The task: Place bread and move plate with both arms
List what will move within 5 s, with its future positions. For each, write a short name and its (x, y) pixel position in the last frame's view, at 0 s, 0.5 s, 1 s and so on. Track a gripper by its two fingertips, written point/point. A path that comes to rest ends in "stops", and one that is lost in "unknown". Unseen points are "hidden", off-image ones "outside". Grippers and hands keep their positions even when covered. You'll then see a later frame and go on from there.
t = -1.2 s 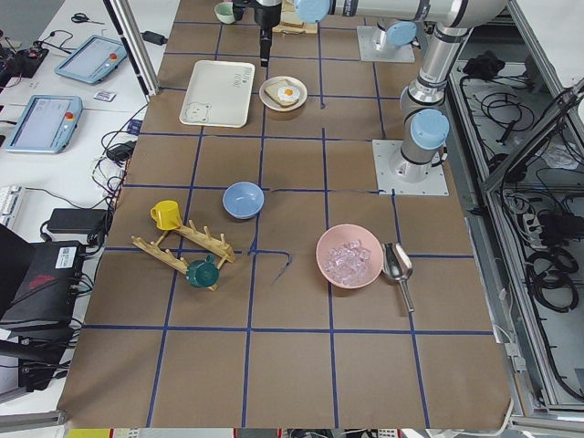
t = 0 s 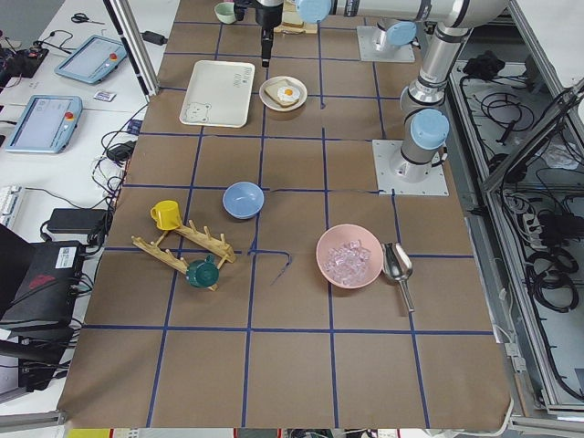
robot's right gripper: outside outside outside outside outside (284, 7)/outside (291, 16)/(293, 4) (291, 21)/(293, 11) (290, 23)/(292, 14) (290, 24)/(291, 17) (291, 23)/(292, 20)

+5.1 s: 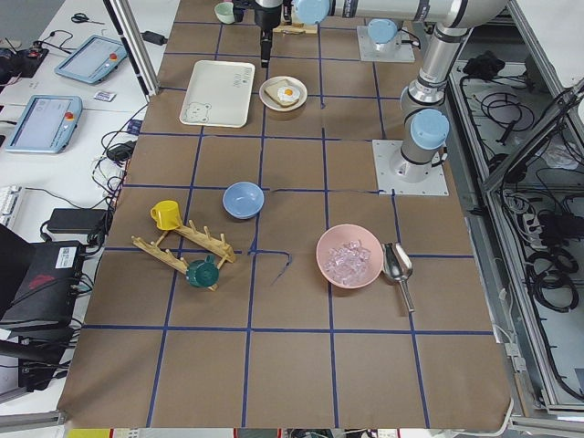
plain bread slice: (292, 18) (290, 18) (289, 18) (287, 20) (285, 34) (283, 49) (281, 62) (282, 70) (282, 74) (283, 78) (283, 82)
robot's right gripper: (291, 23)/(291, 21) (289, 18)/(289, 17) (287, 14)/(287, 14) (284, 9)/(284, 9) (277, 8)/(277, 8) (278, 35)/(278, 35) (280, 57)/(280, 57) (282, 64)/(282, 64) (284, 70)/(284, 70) (284, 74)/(284, 74) (286, 77)/(286, 77)

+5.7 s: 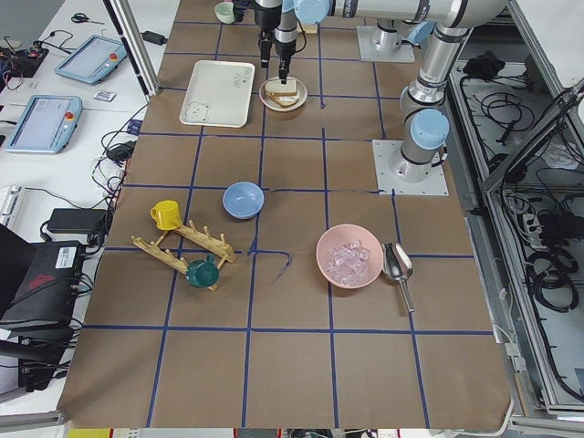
plain bread slice: (281, 88) (281, 88) (281, 88) (281, 88) (281, 88) (281, 88) (266, 83) (251, 78) (235, 73) (225, 78) (215, 84)
round cream plate: (283, 93) (283, 93) (283, 93) (283, 93) (283, 93) (283, 93) (268, 88) (252, 84) (237, 79) (227, 84) (218, 90)
bread slice with fried egg: (283, 93) (283, 93) (283, 93) (283, 93) (283, 93) (283, 93) (268, 88) (252, 84) (237, 79) (227, 84) (218, 90)
robot's left gripper: (265, 69)/(266, 50) (269, 80)/(270, 61) (280, 102)/(280, 85) (289, 113)/(286, 96) (289, 117)/(286, 102) (289, 114)/(288, 110) (286, 111)/(286, 110) (274, 102)/(274, 101) (241, 89)/(241, 89) (223, 98)/(223, 97) (225, 106)/(225, 105)
robot's right gripper: (285, 83)/(287, 74) (274, 51)/(276, 40) (275, 6)/outside outside outside stops

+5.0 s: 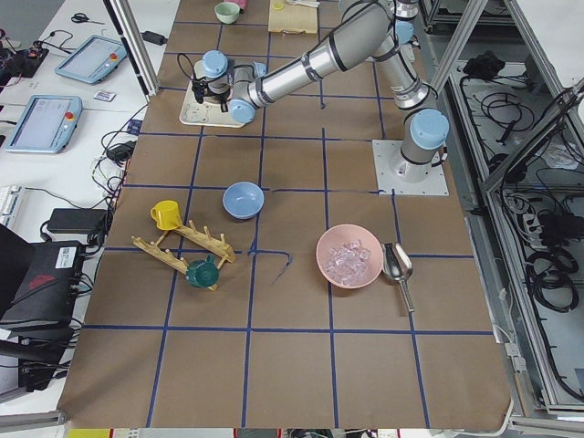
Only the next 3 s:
robot's left gripper: (225, 106)/(225, 105) (223, 103)/(221, 93) (235, 80)/(232, 65) (269, 67)/(265, 47) (280, 68)/(281, 49) (275, 67)/(277, 48) (275, 67)/(276, 48)

